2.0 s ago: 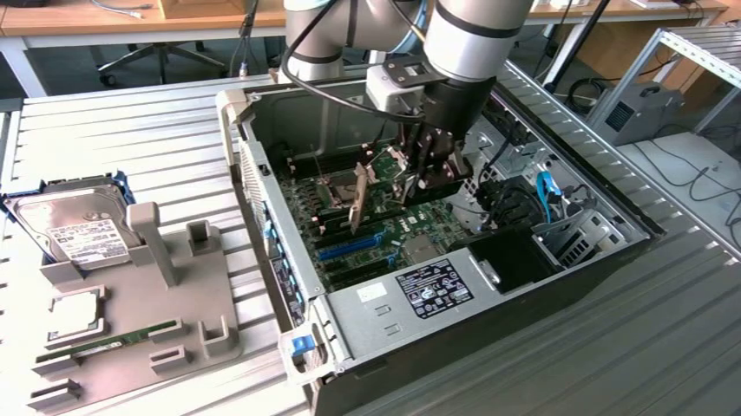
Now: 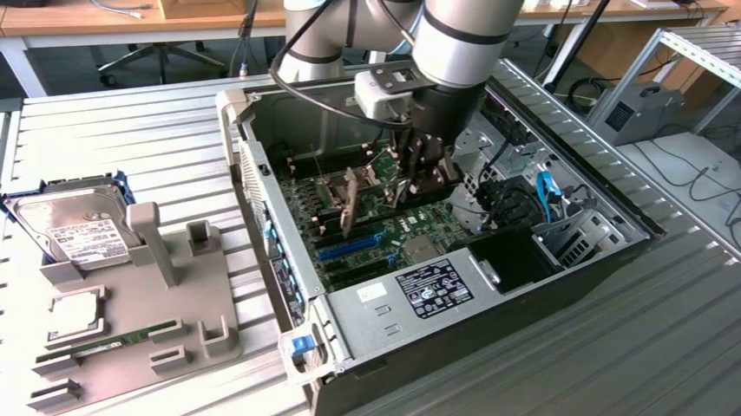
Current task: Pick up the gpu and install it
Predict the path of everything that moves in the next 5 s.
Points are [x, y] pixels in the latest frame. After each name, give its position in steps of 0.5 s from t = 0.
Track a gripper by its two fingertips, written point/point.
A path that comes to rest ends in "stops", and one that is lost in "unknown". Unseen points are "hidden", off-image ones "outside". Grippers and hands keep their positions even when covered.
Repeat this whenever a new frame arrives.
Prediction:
graphics card with metal bracket: [403, 194] [401, 195] [400, 195] [399, 196] [397, 196] [395, 198] [393, 199] [390, 200] [388, 201] [385, 201] [382, 202]
gripper: [404, 187]/[410, 197] [402, 188]/[408, 198] [400, 189]/[406, 198] [399, 189]/[405, 199] [398, 190]/[404, 200] [397, 191]/[403, 201] [395, 192]/[401, 201] [394, 192]/[400, 202] [391, 193]/[397, 203] [386, 192]/[392, 202] [383, 192]/[388, 202]

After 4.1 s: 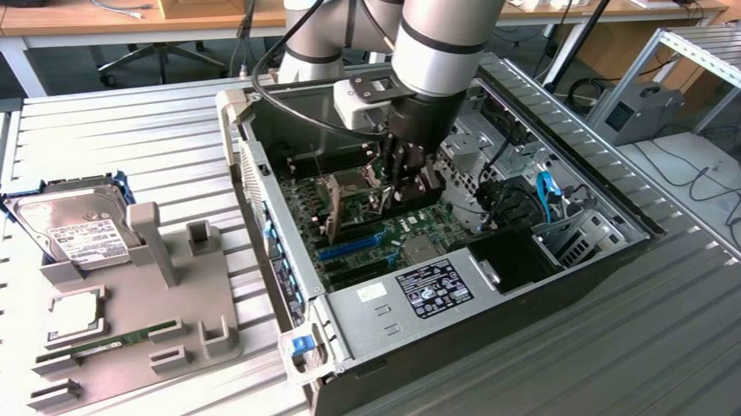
graphics card with metal bracket: [388, 201] [385, 202] [382, 202] [379, 202] [376, 205] [374, 206] [372, 207] [371, 207] [370, 208] [368, 211] [364, 213]
gripper: [390, 194]/[396, 204] [385, 191]/[391, 201] [383, 192]/[388, 202] [381, 194]/[386, 204] [378, 196]/[384, 206] [375, 197]/[380, 208] [373, 199]/[378, 209] [372, 200]/[378, 210] [371, 201]/[377, 211] [370, 202]/[375, 212] [366, 205]/[371, 215]

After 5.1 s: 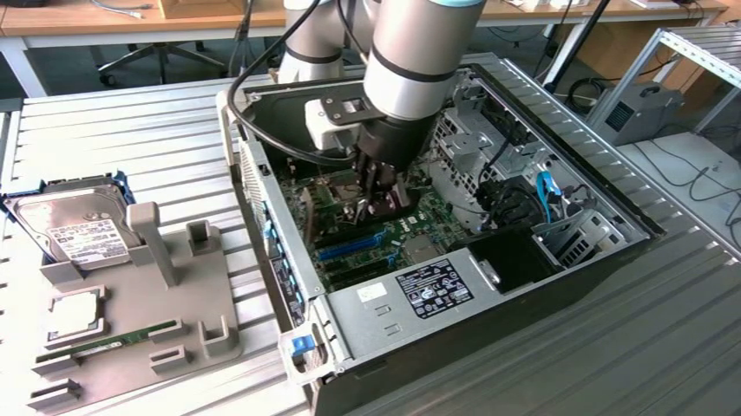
graphics card with metal bracket: [364, 214] [361, 215] [358, 218] [354, 224] [350, 229] stops
gripper: [365, 205]/[370, 215] [362, 207]/[367, 218] [360, 210]/[365, 220] [354, 220]/[359, 230] [349, 226]/[353, 236] [348, 231]/[352, 241] [346, 227]/[354, 245] [346, 226]/[354, 244] [344, 218]/[353, 236] [345, 207]/[353, 225] [345, 203]/[354, 220]

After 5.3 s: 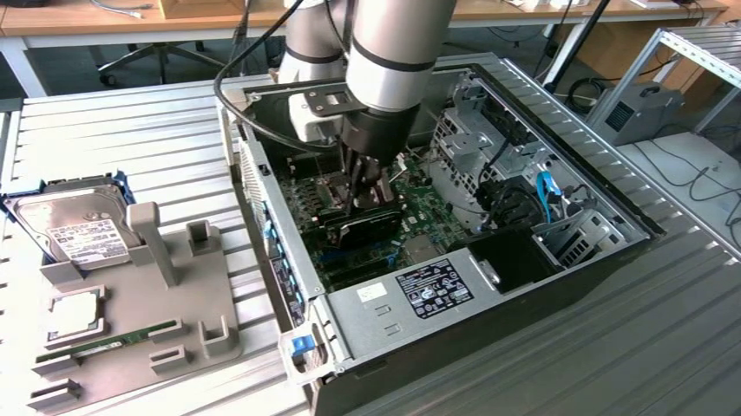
gripper: [351, 206]/[355, 216] [362, 208]/[363, 208] [366, 207]/[366, 207] [366, 207]/[366, 207] [366, 208]/[366, 209] [366, 211]/[366, 211] [359, 214]/[359, 215] [354, 217]/[354, 218] [350, 221]/[350, 221] stops

